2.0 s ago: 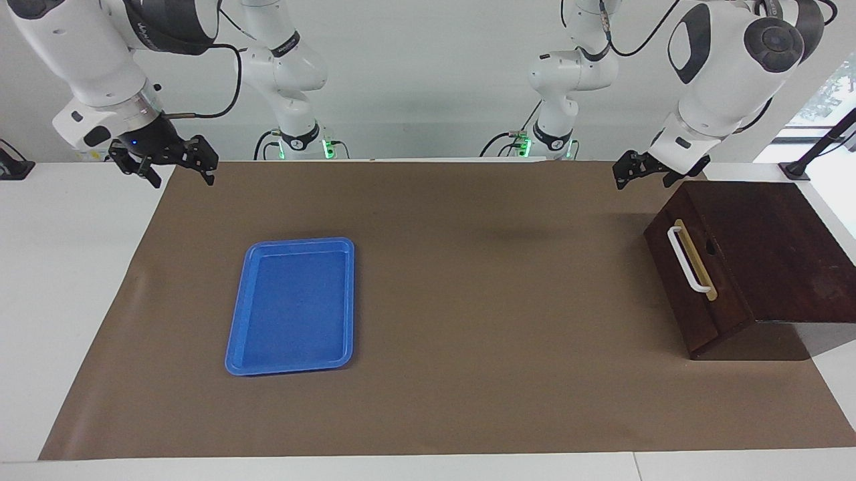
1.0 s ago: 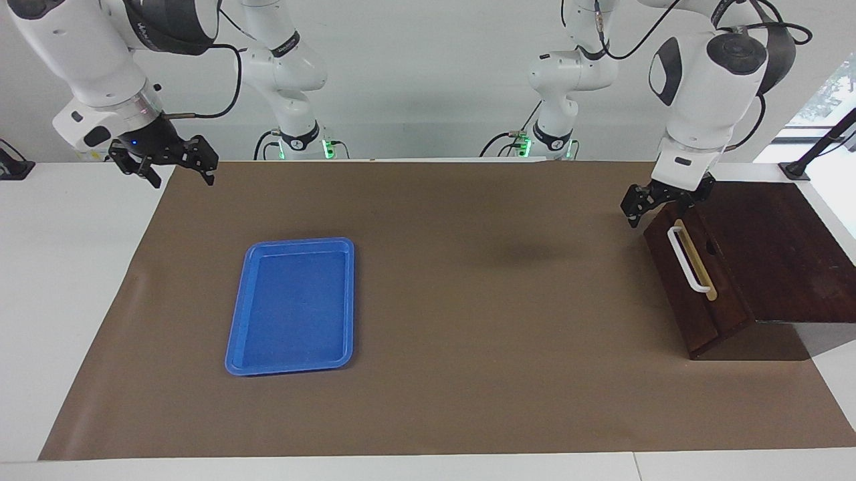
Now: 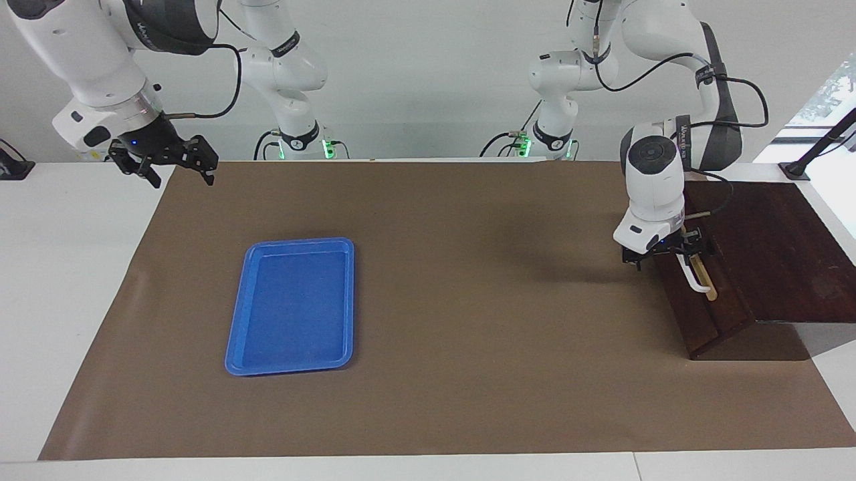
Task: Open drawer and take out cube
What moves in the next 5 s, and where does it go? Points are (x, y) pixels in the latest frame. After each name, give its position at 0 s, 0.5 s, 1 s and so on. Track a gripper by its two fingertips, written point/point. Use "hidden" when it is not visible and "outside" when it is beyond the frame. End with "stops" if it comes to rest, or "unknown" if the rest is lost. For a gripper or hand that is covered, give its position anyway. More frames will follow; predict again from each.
yellow cube: hidden hidden hidden (677, 266) (674, 267) (674, 267) (674, 267) (674, 267) (675, 263) (678, 243) (556, 223)
wooden drawer with white handle: (737, 263) (737, 263) (712, 263) (685, 263) stops
robot's left gripper: (641, 268)/(685, 262) (645, 270)/(689, 266) (622, 276)/(664, 270) (583, 275)/(624, 268) (599, 263)/(641, 251) (707, 274)/(738, 252) (685, 290)/(708, 265) (671, 287)/(695, 263) (678, 277)/(691, 263) (678, 253)/(688, 235) (565, 237)/(564, 216)
robot's right gripper: (159, 184)/(209, 182) (160, 184)/(209, 182) (160, 184)/(209, 182) (160, 184)/(210, 182) (160, 184)/(210, 181) (160, 184)/(210, 181) (162, 184)/(211, 181) (162, 184)/(211, 181) (162, 184)/(212, 181) (213, 183)/(252, 192) (320, 184)/(340, 207)

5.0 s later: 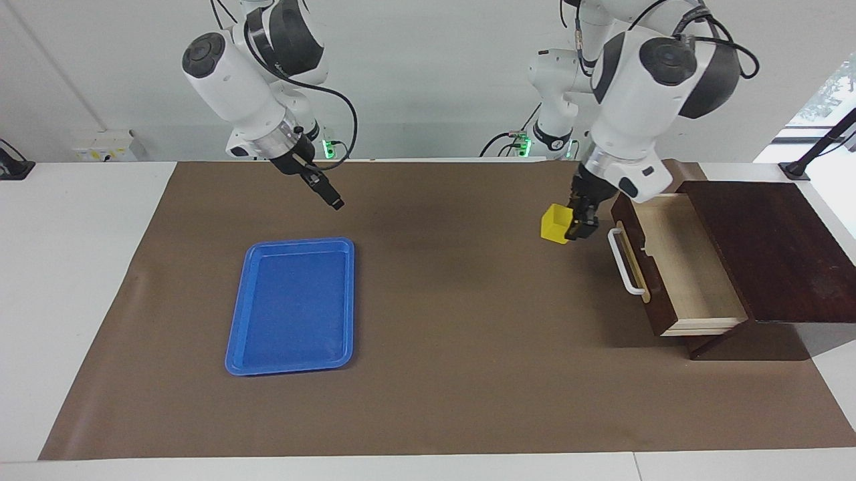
yellow cube: (558, 223) (488, 219) (452, 223) (440, 224) (435, 223) (435, 223) (435, 223) (435, 223) (433, 224) (384, 244) (302, 280)
robot's left gripper: (569, 237)/(569, 216) (483, 228)/(475, 210) (461, 231)/(452, 214) (453, 232)/(444, 216) (450, 232)/(441, 216) (449, 232)/(441, 216) (449, 232)/(440, 216) (447, 232)/(439, 216) (485, 245)/(468, 217) (594, 275)/(576, 242) (661, 278)/(646, 245)
robot's right gripper: (317, 184)/(338, 206) (384, 206)/(394, 235) (406, 206)/(415, 236) (412, 205)/(424, 233) (412, 210)/(425, 237) (421, 210)/(435, 237) (422, 211)/(436, 238) (427, 221)/(435, 237) (428, 220)/(436, 236) (369, 242)/(372, 261) (302, 273)/(298, 294)

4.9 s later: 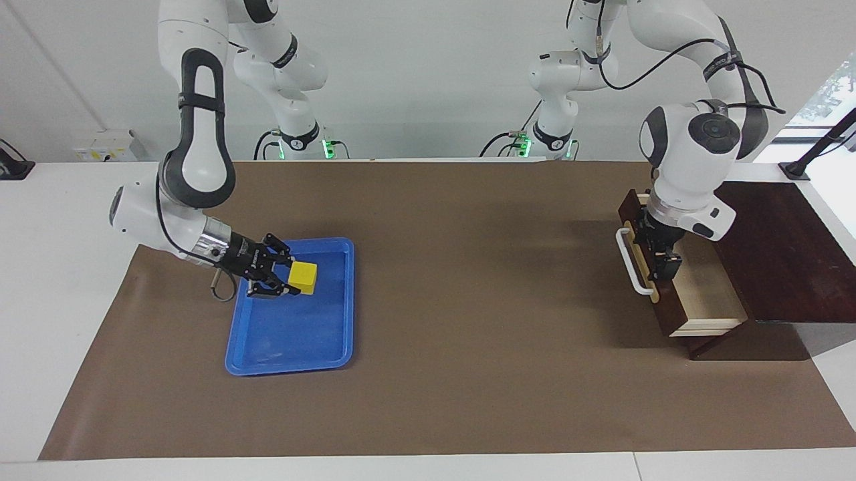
yellow cube: (302, 278) (306, 287) (324, 285) (326, 277) stops
wooden drawer with white handle: (690, 263) (730, 263) stops
robot's left gripper: (652, 278)/(637, 245) (706, 274)/(691, 242) (684, 263)/(674, 230) (653, 207)/(674, 180) (626, 197)/(665, 186) (620, 191)/(663, 186) (618, 188)/(658, 184) (616, 186)/(658, 187) (625, 194)/(669, 193) stops
robot's right gripper: (305, 269)/(302, 290) (304, 281)/(301, 302) (327, 277)/(326, 297) (326, 270)/(327, 289) (326, 264)/(326, 289) (320, 261)/(321, 293) (288, 240)/(292, 269) (238, 223)/(266, 238) (164, 174)/(214, 175) (165, 188)/(213, 188) (170, 188)/(219, 187)

